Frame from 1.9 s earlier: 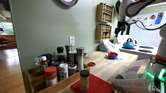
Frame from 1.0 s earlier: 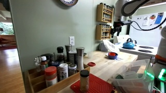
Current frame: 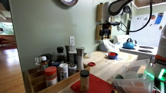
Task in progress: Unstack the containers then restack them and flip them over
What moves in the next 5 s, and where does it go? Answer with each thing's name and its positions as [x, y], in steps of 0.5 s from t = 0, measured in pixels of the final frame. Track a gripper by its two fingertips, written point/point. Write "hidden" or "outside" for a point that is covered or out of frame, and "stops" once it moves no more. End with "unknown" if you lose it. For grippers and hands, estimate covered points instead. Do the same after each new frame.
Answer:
small clear plastic container: [90, 54] [90, 54] [90, 54] [90, 54] [90, 54] [90, 54] [90, 54] [90, 54] [90, 54] [90, 54] [89, 49]
gripper: [108, 39]/[102, 40] [105, 43]/[98, 44] [100, 47]/[94, 48] [96, 50]/[91, 50] [93, 51]/[92, 51] [92, 49]/[92, 49] [93, 48]/[90, 48] [95, 50]/[89, 50] [94, 52]/[91, 52] [93, 52]/[93, 52] [92, 48]/[92, 48]

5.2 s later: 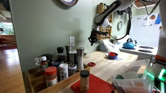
small clear plastic container: [89, 47] [94, 50] [99, 53] [99, 54] [98, 55] stops
small clear plastic container: [90, 56] [90, 56] [90, 56] [90, 56] [90, 56] [90, 56] [90, 56] [89, 56] [89, 56] [91, 50] [96, 47]
gripper: [92, 46]/[92, 46] [98, 45]/[98, 45] [102, 51]/[102, 51] [101, 52]/[100, 52] [99, 49]/[94, 48] [96, 49]/[90, 49] [94, 52]/[90, 52] [94, 53]/[90, 53] [92, 54]/[91, 54] [92, 48]/[92, 48] [100, 44]/[99, 44]

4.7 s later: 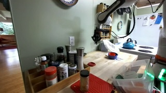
small clear plastic container: [93, 47] [98, 48] [99, 50] [99, 52] [98, 53] [98, 55] [97, 56] [97, 56] [97, 56] [96, 57] [95, 58]
gripper: [96, 45]/[96, 45] [102, 46]/[101, 46] [102, 48]/[101, 48] [102, 50]/[101, 50] [102, 53]/[101, 53] [101, 53]/[100, 53] [100, 53]/[100, 53] [100, 53]/[99, 53] [100, 52]/[99, 53] [100, 51]/[97, 55] [100, 51]/[94, 55]

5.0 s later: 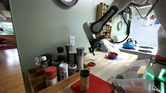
small clear plastic container: [96, 58] [96, 58] [96, 57] [96, 57] [96, 58] [96, 58] [96, 58] [96, 58] [98, 56] [99, 55] [99, 53]
small clear plastic container: [95, 58] [95, 57] [95, 57] [96, 57] [96, 57] [96, 57] [95, 58] [95, 58] [98, 57] [98, 56] [98, 54]
gripper: [100, 51]/[94, 55] [99, 49]/[92, 50] [99, 48]/[91, 49] [99, 50]/[91, 50] [100, 54]/[92, 53] [102, 57]/[94, 56] [99, 58]/[93, 56] [99, 57]/[93, 57] [101, 55]/[95, 55] [102, 55]/[97, 56] [102, 53]/[96, 54]

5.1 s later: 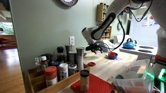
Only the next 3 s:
gripper: [102, 53]/[96, 53] [102, 53]/[97, 54] [101, 53]/[96, 54] [101, 54]/[95, 55] [100, 50]/[93, 52] [100, 46]/[93, 47] [101, 43]/[94, 44]

